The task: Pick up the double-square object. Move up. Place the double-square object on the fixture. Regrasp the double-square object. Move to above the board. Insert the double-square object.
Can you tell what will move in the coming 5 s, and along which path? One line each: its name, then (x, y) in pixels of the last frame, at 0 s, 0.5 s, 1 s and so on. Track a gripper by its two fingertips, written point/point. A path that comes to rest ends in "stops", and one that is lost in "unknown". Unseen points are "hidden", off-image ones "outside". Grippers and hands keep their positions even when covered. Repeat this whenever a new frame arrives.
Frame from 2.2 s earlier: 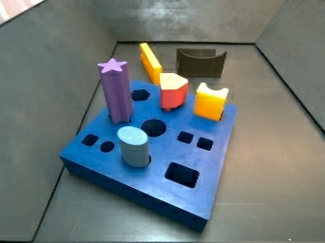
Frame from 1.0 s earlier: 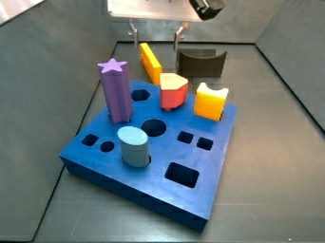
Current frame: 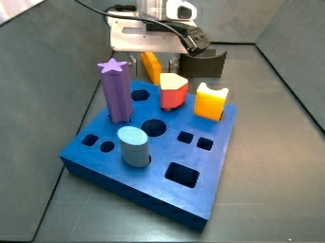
yellow double-square peg: (151, 63) (151, 63) (151, 63) (151, 63) (151, 54) (151, 42) (150, 26) (151, 10) (161, 5) (181, 9) (197, 12)
gripper: (169, 76)/(139, 76) (167, 77)/(137, 76) (158, 76)/(145, 75) (158, 75)/(145, 75) (159, 70)/(145, 70) (159, 55)/(145, 55) (160, 39)/(145, 38) (159, 17)/(143, 17) (170, 15)/(154, 15) (189, 21)/(174, 21) (205, 23)/(191, 24)

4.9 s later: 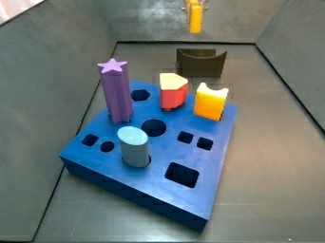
yellow double-square peg: (194, 12) (202, 10) (206, 7) (205, 11) (204, 17) (203, 27) (203, 39) (202, 44) stops
gripper: (202, 23)/(187, 24) (218, 18)/(202, 19) (218, 12)/(201, 12) (218, 11)/(201, 11) (218, 11)/(201, 10) (214, 37)/(198, 37) (212, 49)/(197, 48) (219, 49)/(191, 49) (228, 29)/(192, 29) (233, 2)/(194, 3) outside

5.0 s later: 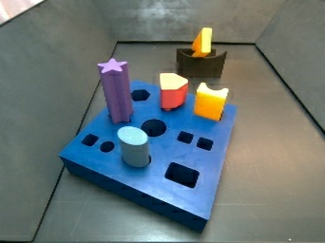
yellow double-square peg: (202, 45) (202, 45) (202, 45) (202, 45) (202, 45) (202, 45) (202, 45) (202, 45) (202, 45) (206, 44) (209, 23)
gripper: outside outside outside outside outside outside outside (229, 16)/(193, 15) (224, 40)/(191, 40) (214, 48)/(199, 48) (220, 26)/(204, 24)

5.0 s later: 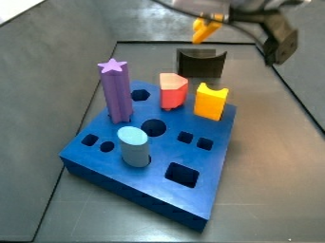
yellow double-square peg: (209, 23) (211, 2) hidden (180, 1) (164, 1) (153, 3) (154, 4) (165, 10) (176, 29) (186, 49) (187, 74)
gripper: (220, 26)/(204, 24) outside outside outside outside outside outside outside outside (210, 22)/(185, 21) (201, 54)/(184, 58)

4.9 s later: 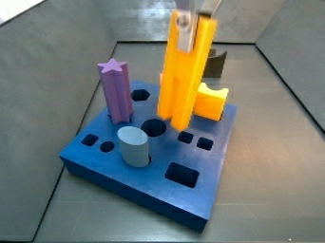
yellow double-square peg: (186, 70) (192, 91) (210, 105) (209, 89) (211, 92) (213, 96) (215, 99) (208, 96) (201, 96) (199, 96) (197, 96)
gripper: (202, 48)/(184, 52) (209, 70)/(192, 76) (225, 80)/(215, 87) (223, 64)/(214, 71) (218, 67)/(209, 73) (230, 76)/(223, 84) (232, 76)/(224, 84) (220, 72)/(212, 79) (210, 70)/(201, 77) (208, 70)/(199, 77) (205, 71)/(195, 79)

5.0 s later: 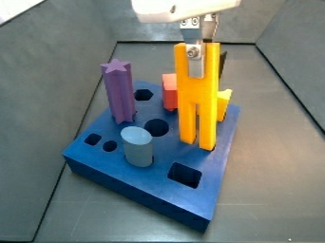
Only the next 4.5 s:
yellow double-square peg: (197, 96) (194, 98) (191, 100) (196, 101) (192, 102) (197, 103) (195, 108) (193, 112) (192, 117) (194, 121)
blue shape board: (158, 147) (156, 149) (154, 151) (154, 152) (153, 152) (154, 152) (153, 151) stops
light blue oval peg: (137, 147) (135, 148) (132, 150) (132, 151) (132, 151) (132, 151) (130, 150) (128, 149) stops
yellow arch peg: (214, 103) (214, 105) (213, 106) (213, 107) (213, 108) (214, 108) stops
gripper: (205, 71)/(195, 79) (198, 73)/(187, 82) (199, 73)/(188, 82) (204, 74)/(194, 83) (200, 75)/(189, 84) (205, 77)/(195, 85) (208, 83)/(199, 93) (200, 91)/(189, 104) (200, 92)/(187, 105) (204, 94)/(190, 109)

